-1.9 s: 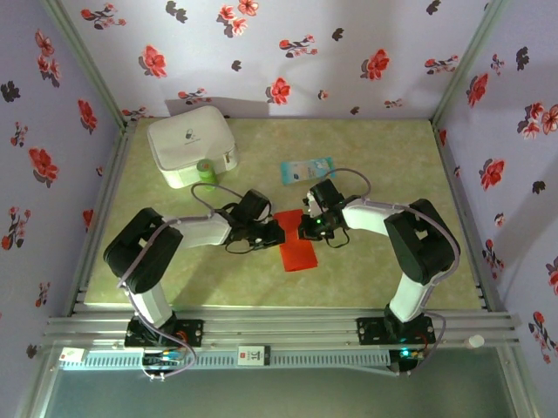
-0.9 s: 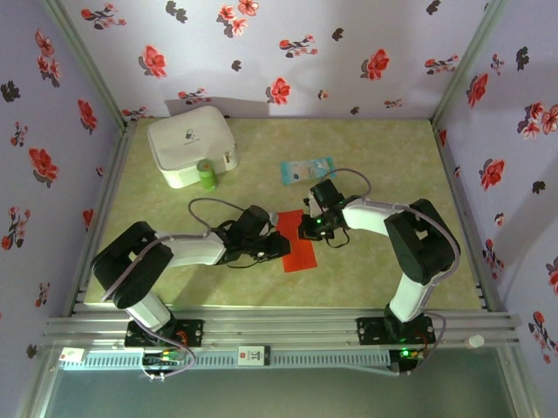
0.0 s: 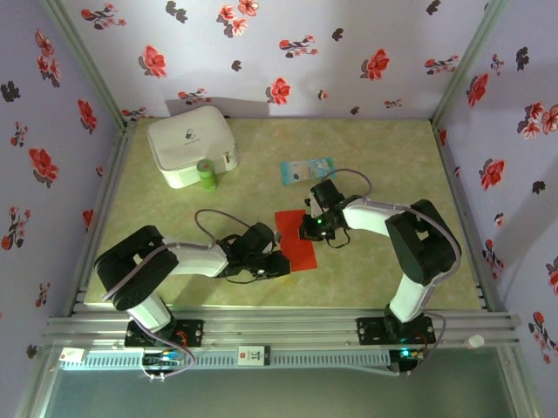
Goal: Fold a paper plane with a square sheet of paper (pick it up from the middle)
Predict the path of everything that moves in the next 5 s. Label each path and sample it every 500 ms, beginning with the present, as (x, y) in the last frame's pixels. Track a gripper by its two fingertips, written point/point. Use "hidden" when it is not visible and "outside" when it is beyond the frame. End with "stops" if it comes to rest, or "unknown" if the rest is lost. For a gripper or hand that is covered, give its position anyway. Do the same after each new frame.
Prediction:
robot's left gripper: (288, 271)/(290, 270) (277, 220)/(281, 218) (285, 209)/(288, 208) (284, 219)/(287, 217) (284, 219)/(287, 217) (285, 218)/(288, 217) (289, 212)/(292, 211) (281, 198)/(289, 197) (297, 245)/(307, 254) (300, 254)/(312, 270) (300, 251)/(308, 261)
robot's right gripper: (303, 237)/(303, 237) (309, 212)/(317, 214) (320, 238)/(328, 242) (315, 245)/(323, 251) (307, 253)/(316, 259) (304, 247)/(312, 253) (302, 239)/(309, 244) (303, 239)/(307, 241) stops

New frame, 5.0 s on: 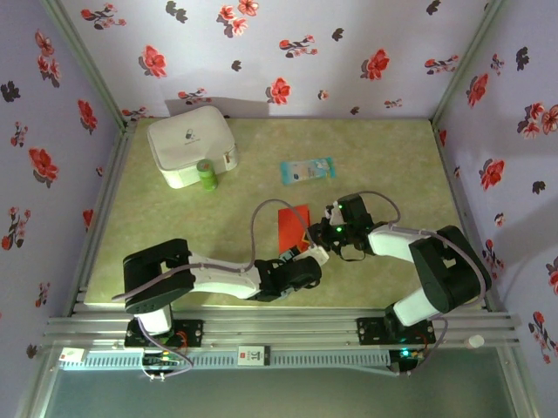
robot's left gripper: (300, 251)/(308, 262) (303, 253)/(307, 258) (305, 255)/(305, 255) (297, 251)/(297, 252) (296, 247)/(296, 247) (296, 246)/(296, 246) (296, 245)/(296, 245) (298, 244)/(299, 244) (295, 240)/(295, 240) (293, 239)/(293, 239) (290, 241)/(290, 241)
robot's right gripper: (304, 238)/(306, 240) (305, 238)/(307, 240) (306, 237)/(308, 239) (310, 231)/(315, 235) (315, 244)/(316, 245) (307, 258)/(307, 258) stops

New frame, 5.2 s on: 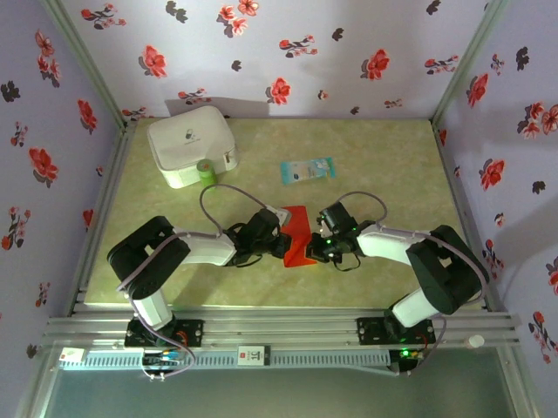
robot's right gripper: (309, 256)/(309, 256) (309, 255)/(309, 255) (309, 255)/(309, 255) (309, 255)/(309, 255) (309, 255)/(309, 255) (309, 255)/(309, 255) (309, 255)/(309, 255) (309, 255)/(309, 255) (309, 252)/(311, 253) (304, 233)/(304, 233) (299, 235)/(299, 235)

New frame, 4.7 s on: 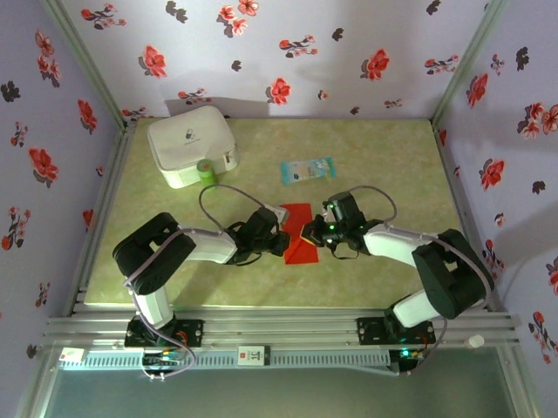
robot's right gripper: (302, 235)/(302, 235) (297, 234)/(297, 234) (301, 240)/(301, 240) (304, 235)/(304, 235) (306, 234)/(306, 234) (309, 223)/(309, 224) (313, 228)/(313, 229) (304, 233)/(304, 233) (303, 237)/(303, 238) stops

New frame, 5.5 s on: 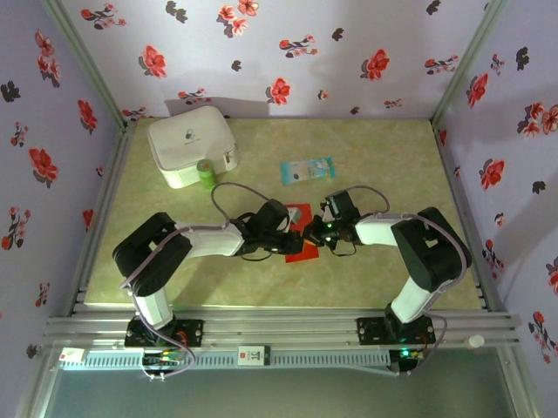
folded red paper: (299, 233) (300, 233) (300, 233) (300, 233) (300, 233) (301, 233) (301, 233) (303, 231) (306, 230) stops
robot's left gripper: (303, 247)/(303, 247) (300, 251)/(300, 251) (296, 254)/(296, 254) (286, 260)/(286, 260) (288, 248)/(288, 248) (295, 246)/(295, 246) (294, 249)/(294, 249) (294, 248)/(294, 248) (294, 248)/(295, 248) (300, 237)/(300, 237) (301, 237)/(301, 237)

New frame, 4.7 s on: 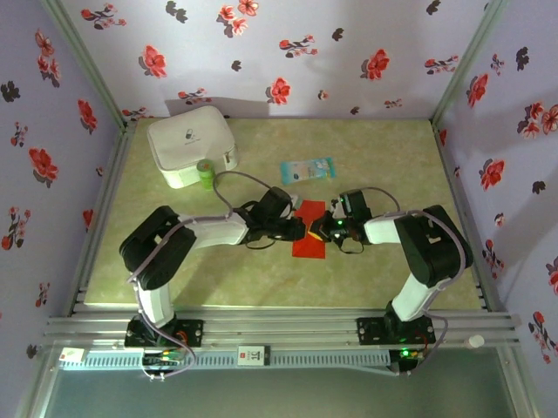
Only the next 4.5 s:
robot's left gripper: (304, 232)/(304, 232) (301, 238)/(301, 238) (301, 238)/(301, 238) (301, 238)/(301, 238) (299, 240)/(300, 240) (298, 241)/(298, 241) (308, 235)/(308, 235) (309, 244)/(309, 244) (312, 243)/(312, 243) (307, 249)/(307, 249)
robot's right gripper: (310, 231)/(310, 231) (312, 232)/(313, 232) (311, 231)/(311, 231) (321, 231)/(321, 231) (328, 224)/(328, 224) (316, 236)/(316, 236) stops

